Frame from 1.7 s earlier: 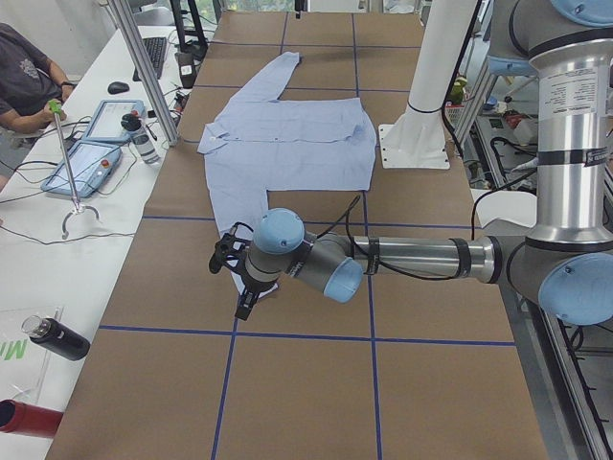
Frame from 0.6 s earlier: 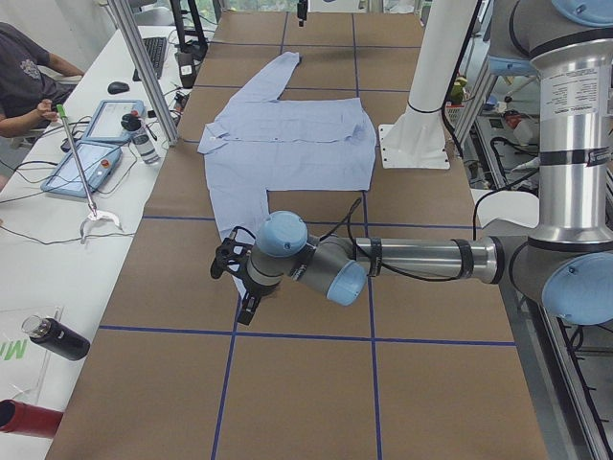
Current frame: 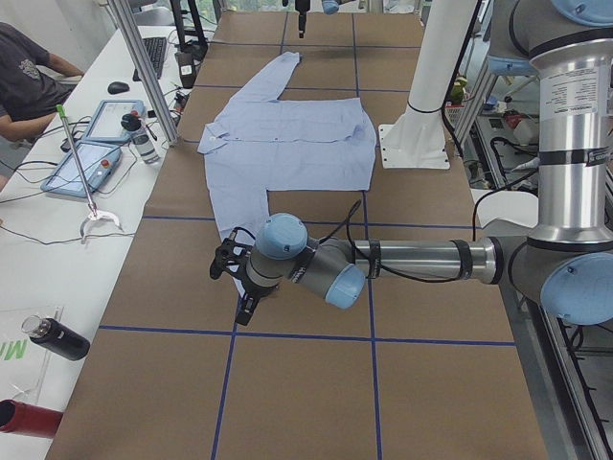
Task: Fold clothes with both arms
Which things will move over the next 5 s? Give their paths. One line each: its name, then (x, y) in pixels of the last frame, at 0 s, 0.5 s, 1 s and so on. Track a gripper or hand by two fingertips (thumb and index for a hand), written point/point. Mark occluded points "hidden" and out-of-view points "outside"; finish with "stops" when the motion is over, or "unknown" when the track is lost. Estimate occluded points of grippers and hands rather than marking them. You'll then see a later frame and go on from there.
hand on the left: (53, 114)/(56, 118) (47, 122)/(49, 127) (43, 127)/(45, 133) stops
robot's right gripper: (303, 39)/(305, 34) (304, 47)/(307, 42) (301, 51)/(304, 45) (300, 53)/(303, 48) (299, 55)/(304, 50) (301, 56)/(306, 50) (299, 57)/(305, 51) (299, 57)/(305, 52) (300, 57)/(302, 55) (300, 56)/(300, 56) (283, 54)/(283, 54)

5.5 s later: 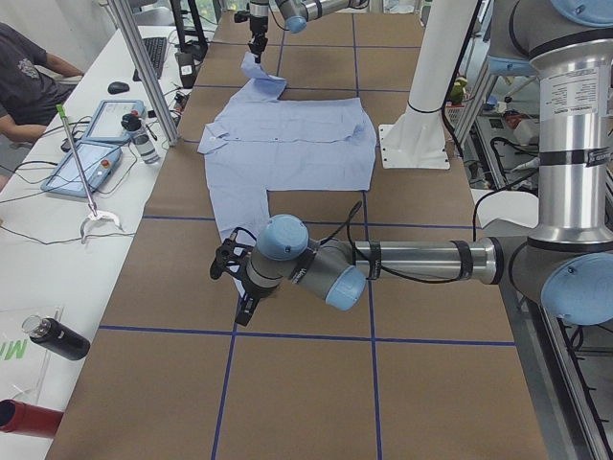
robot's left gripper: (241, 317)/(255, 285) (239, 314)/(254, 283) (239, 314)/(254, 282) (238, 313)/(253, 281) (238, 312)/(253, 281) (240, 304)/(256, 274) (230, 303)/(245, 273) (232, 296)/(239, 268) (241, 303)/(244, 276) (247, 300)/(250, 276) (249, 302)/(252, 280)
robot's right gripper: (259, 63)/(260, 63) (260, 98)/(260, 98) (253, 120)/(253, 120) (248, 128)/(248, 128) (245, 133)/(249, 131) (239, 133)/(253, 130) (241, 125)/(256, 123) (247, 101)/(261, 100) (257, 90)/(269, 89) (262, 84)/(273, 83) (264, 82)/(275, 81)

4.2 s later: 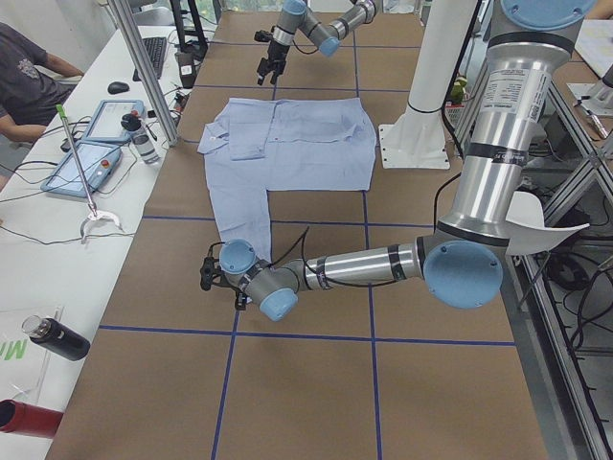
light blue shirt: (279, 160) (279, 160) (279, 160) (280, 158) (281, 156) (283, 154) (284, 150) (286, 147) stops
robot's left gripper: (243, 302)/(246, 276) (248, 300)/(251, 278) (250, 302)/(252, 283) (252, 297)/(252, 290) (246, 268)/(246, 267) (231, 199)/(231, 199) (239, 138)/(239, 137) (255, 102)/(255, 101) (262, 86)/(262, 86) stops
robot's right gripper: (260, 86)/(272, 85) (262, 83)/(274, 82) (264, 81)/(276, 80) (265, 81)/(276, 80) (264, 79)/(276, 78) (264, 69)/(275, 67) (265, 60)/(274, 56) (267, 54)/(276, 50) stops

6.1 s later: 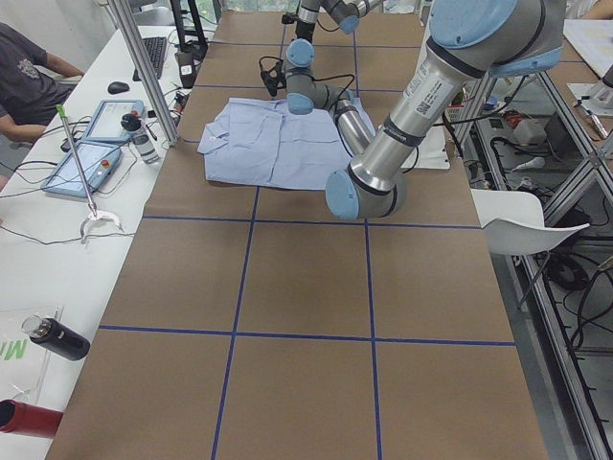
robot's left gripper: (289, 100)/(282, 84) (295, 104)/(290, 87) (294, 100)/(289, 81) (293, 101)/(288, 82) (294, 104)/(289, 85) (294, 107)/(289, 89) (315, 134)/(309, 117) (350, 172)/(344, 159) (364, 186)/(358, 175) (367, 189)/(361, 178) (367, 191)/(361, 182)
robot's right gripper: (295, 66)/(305, 64) (326, 81)/(335, 77) (346, 98)/(356, 93) (353, 102)/(361, 97) (354, 103)/(360, 100) (358, 102)/(358, 102) stops

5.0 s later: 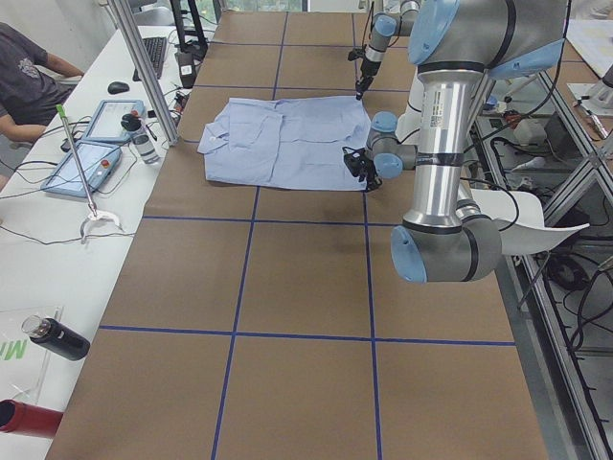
light blue shirt: (288, 144) (288, 144) (289, 143) (290, 139) (291, 136) (283, 139) (276, 140) (270, 139) (264, 139) (261, 140) (259, 142)
robot's left gripper: (367, 191)/(361, 181) (366, 191)/(362, 185) (364, 187)/(364, 187) (368, 168)/(368, 168) (376, 144)/(376, 144) (351, 134)/(351, 134) (307, 141)/(307, 140) (278, 142)/(278, 142) (253, 152)/(253, 152) (234, 158)/(234, 158) (226, 169)/(226, 168)
robot's right gripper: (359, 100)/(359, 100) (359, 100)/(359, 99) (359, 99)/(359, 99) (360, 92)/(360, 92) (362, 78)/(362, 78) (345, 71)/(345, 71) (315, 64)/(315, 64) (290, 57)/(290, 57) (271, 65)/(272, 65) (258, 76)/(259, 76) (252, 85)/(252, 85)

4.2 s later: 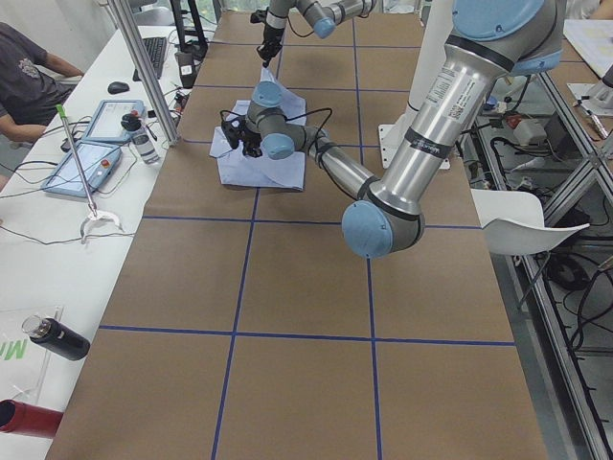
light blue shirt: (262, 139) (260, 141) (259, 142) (259, 143) (258, 144) (258, 145) (258, 145) (258, 145) (258, 145) (258, 144) (288, 133)
robot's left gripper: (242, 154)/(242, 154) (230, 162)/(229, 162) (221, 176)/(221, 175) (217, 182)/(210, 169) (216, 175)/(208, 153) (227, 172)/(222, 148) (230, 174)/(225, 150) (230, 176)/(225, 152) (231, 179)/(226, 155) (231, 179)/(226, 155) (232, 173)/(227, 149)
robot's right gripper: (264, 70)/(264, 70) (255, 80)/(255, 80) (248, 90)/(248, 90) (237, 90)/(247, 85) (244, 85)/(257, 79) (279, 89)/(291, 84) (293, 101)/(304, 96) (293, 105)/(303, 101) (295, 106)/(301, 103) (298, 104)/(299, 104) (317, 92)/(317, 92)

